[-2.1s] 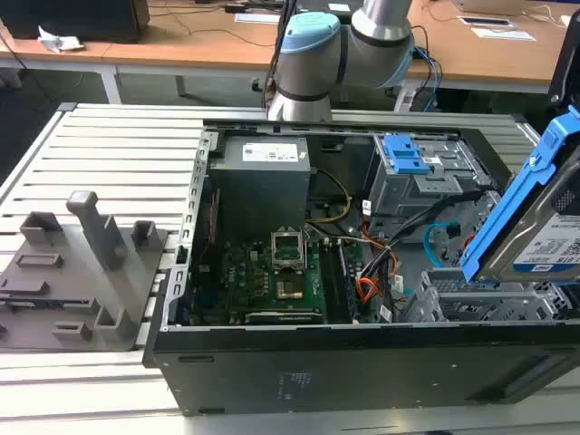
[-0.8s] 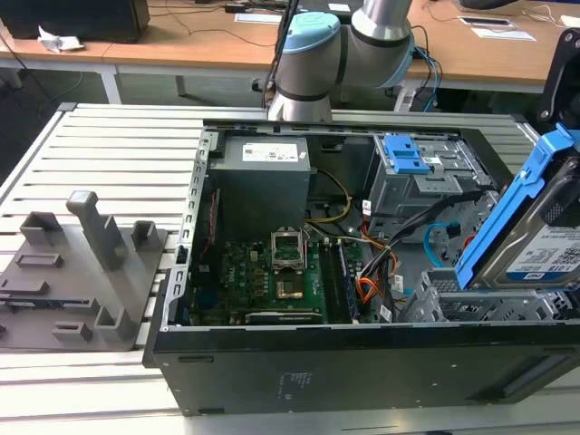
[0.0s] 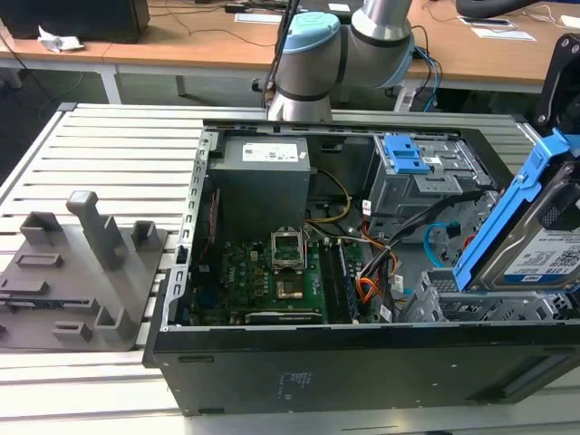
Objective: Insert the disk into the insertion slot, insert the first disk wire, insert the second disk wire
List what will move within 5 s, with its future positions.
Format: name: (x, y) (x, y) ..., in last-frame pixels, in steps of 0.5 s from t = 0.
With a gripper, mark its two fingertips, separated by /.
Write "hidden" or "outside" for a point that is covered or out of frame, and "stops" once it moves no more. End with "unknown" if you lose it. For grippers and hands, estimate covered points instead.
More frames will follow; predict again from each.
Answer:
hard disk in blue caddy: (558, 221) (554, 217) (549, 212) (544, 208) (539, 203) (535, 201) (531, 202) (527, 203) (526, 208) (525, 213) (523, 217)
gripper: (536, 196)/(557, 222) (534, 199)/(554, 225) (529, 203)/(548, 229) (518, 196)/(536, 220) (511, 187)/(527, 210) (505, 180)/(521, 202) (502, 179)/(517, 201) (499, 184)/(514, 205) (497, 187)/(511, 209) (495, 193)/(509, 215) (496, 198)/(511, 220)

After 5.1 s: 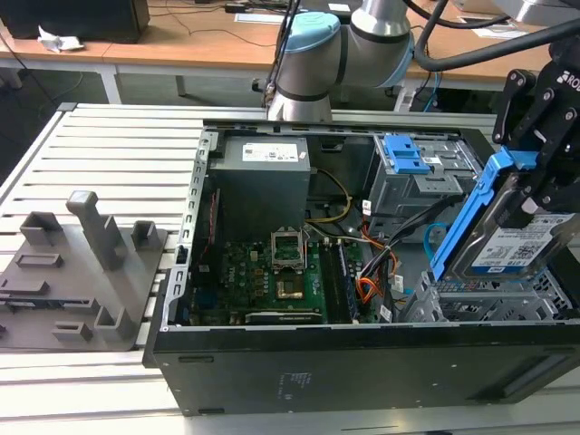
hard disk in blue caddy: (523, 218) (520, 225) (517, 232) (514, 237) (512, 240) (509, 243) (507, 246) (504, 249) (493, 264) (483, 278) (472, 292)
gripper: (496, 199)/(511, 221) (494, 207)/(508, 229) (492, 212)/(506, 234) (489, 218)/(502, 240) (487, 221)/(499, 243) (484, 225)/(497, 247) (482, 228)/(495, 250) (480, 231)/(492, 253) (478, 234)/(490, 255) (477, 231)/(492, 259) (479, 238)/(488, 254)

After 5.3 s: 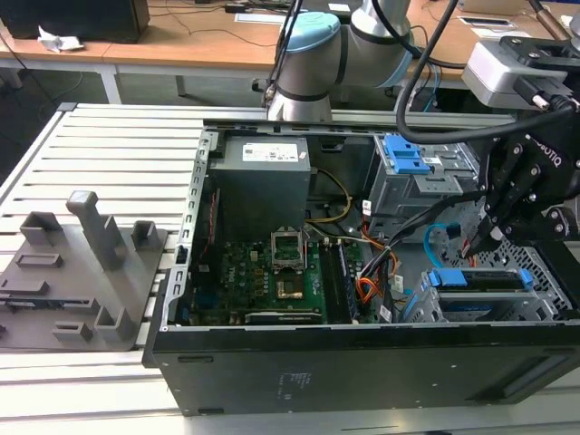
gripper: (483, 245)/(484, 247) (483, 246)/(483, 246) (486, 246)/(486, 246) (499, 245)/(500, 246) (511, 245)/(511, 246) (518, 245)/(519, 246) (521, 247)/(521, 248) (519, 250)/(519, 251) (513, 258)/(513, 259) (500, 263)/(500, 264) (497, 264)/(498, 264)

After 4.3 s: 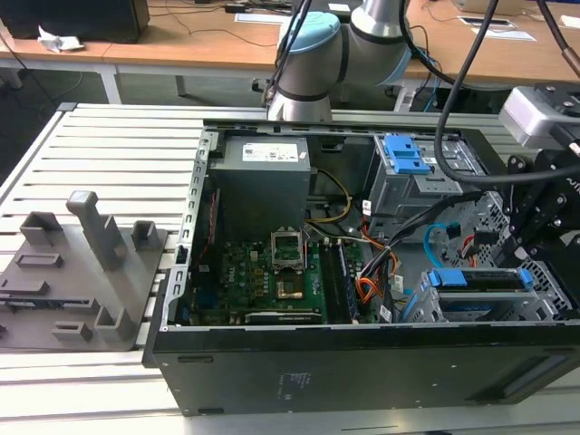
gripper: (508, 262)/(508, 262) (497, 264)/(498, 264) (497, 264)/(498, 264) (497, 264)/(498, 264) (493, 257)/(502, 271) (491, 251)/(506, 276) (497, 242)/(513, 268) (500, 239)/(515, 265) (498, 236)/(514, 261) (492, 225)/(506, 249) (488, 218)/(501, 241)

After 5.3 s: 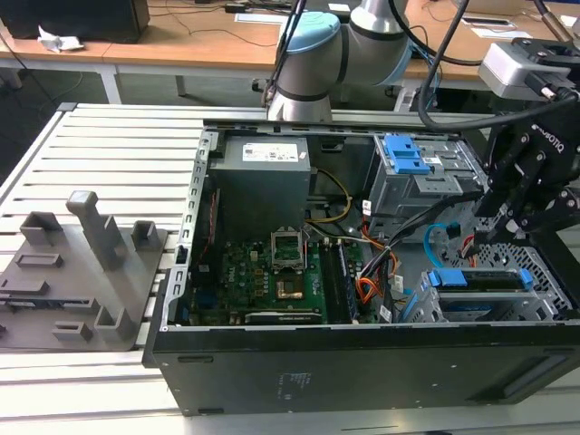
red and orange power cable with black connector: (476, 244) (476, 244) (476, 244) (476, 244) (476, 244) (475, 245) (475, 246) (476, 246) (477, 249) (479, 253) (481, 256)
gripper: (486, 216)/(499, 239) (483, 219)/(496, 242) (481, 220)/(494, 243) (482, 219)/(495, 241) (483, 223)/(495, 245) (482, 227)/(495, 249) (487, 236)/(490, 242) (488, 238)/(491, 243) (490, 242)/(494, 248) (493, 248)/(497, 253) (497, 254)/(501, 260)

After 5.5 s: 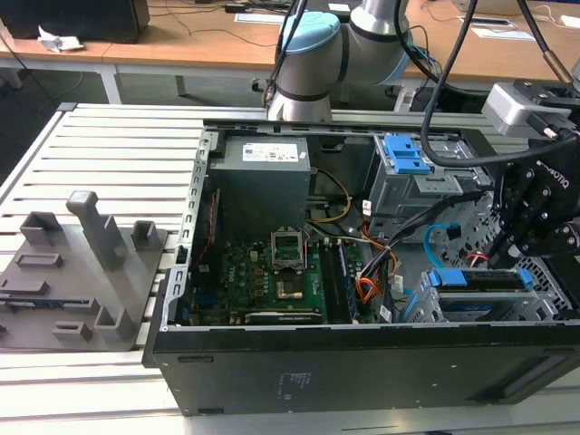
gripper: (499, 258)/(502, 263) (500, 262)/(503, 268) (498, 261)/(501, 267) (498, 258)/(501, 264) (500, 262)/(503, 268) (500, 265)/(503, 271) (501, 267)/(504, 273) (500, 270)/(503, 276) (499, 270)/(503, 277) (505, 259)/(512, 271) (516, 242)/(523, 253)

